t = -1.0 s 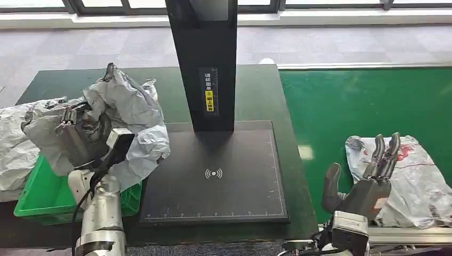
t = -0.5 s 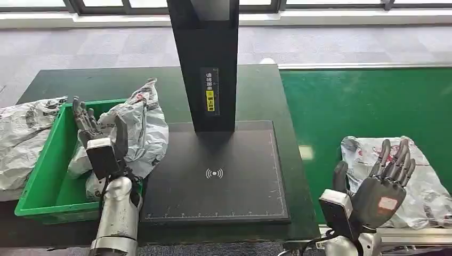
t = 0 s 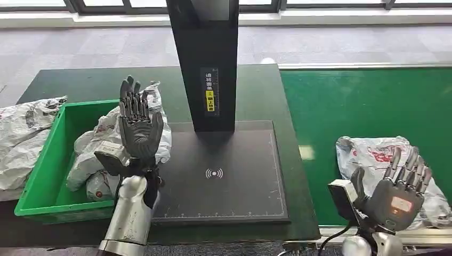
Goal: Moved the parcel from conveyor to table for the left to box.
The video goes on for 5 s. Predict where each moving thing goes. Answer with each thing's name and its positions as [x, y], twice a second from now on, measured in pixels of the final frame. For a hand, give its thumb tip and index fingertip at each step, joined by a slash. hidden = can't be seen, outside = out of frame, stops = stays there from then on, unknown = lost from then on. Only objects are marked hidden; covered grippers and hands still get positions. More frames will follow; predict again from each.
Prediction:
white plastic parcel with red logo: [389, 182] [383, 182] [378, 182] [374, 182] [368, 181] [358, 183] [347, 185] [319, 173] [294, 170] [283, 165] [276, 158]
left robot hand: [158, 113]/[124, 81] [170, 120]/[144, 77] [171, 122]/[147, 75] [172, 123]/[147, 75] [173, 124]/[148, 77] [174, 125]/[149, 77] [175, 126]/[151, 79] [176, 126]/[152, 80] stops
right robot hand: [359, 168]/[398, 149] [388, 181]/[427, 168] [383, 195]/[418, 190] [357, 198]/[381, 191] [350, 199]/[369, 194] [343, 199]/[362, 195] [343, 193]/[364, 191] [332, 171]/[351, 172] [306, 164]/[324, 163] [300, 161]/[320, 159] [299, 159]/[321, 156]

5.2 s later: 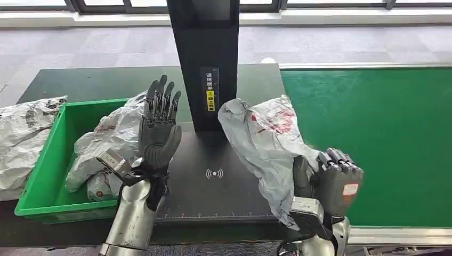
white plastic parcel with red logo: [273, 156] [249, 152] [231, 151] [226, 156] [235, 179] [237, 178] [237, 178] [239, 178] [242, 189] [239, 194] [240, 165]
left robot hand: [178, 127]/[155, 81] [183, 127]/[160, 82] [180, 123]/[151, 79] [157, 118]/[115, 76] [166, 126]/[127, 85] [213, 149]/[196, 104] [246, 173]/[240, 133] [256, 200]/[267, 168] [259, 204]/[263, 185] [257, 211]/[261, 192] [244, 163]/[239, 150]
right robot hand: [299, 158]/[321, 155] [273, 155]/[295, 148] [246, 144]/[266, 135] [233, 139]/[249, 121] [246, 140]/[262, 107] [323, 130]/[365, 103] [429, 158]/[451, 178] [450, 168]/[451, 202] stops

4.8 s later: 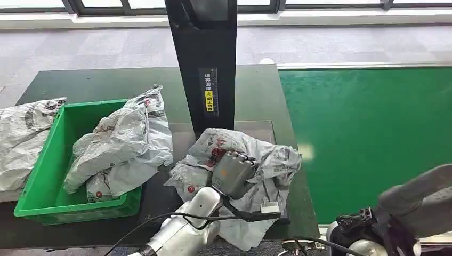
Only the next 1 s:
white plastic parcel with red logo: [238, 183] [244, 138] [177, 124]
left robot hand: [253, 185]/[255, 164] [231, 132]/[215, 128] [151, 105]/[120, 117]
right robot hand: [450, 168]/[451, 202] [450, 167]/[451, 199] [443, 161]/[451, 185]

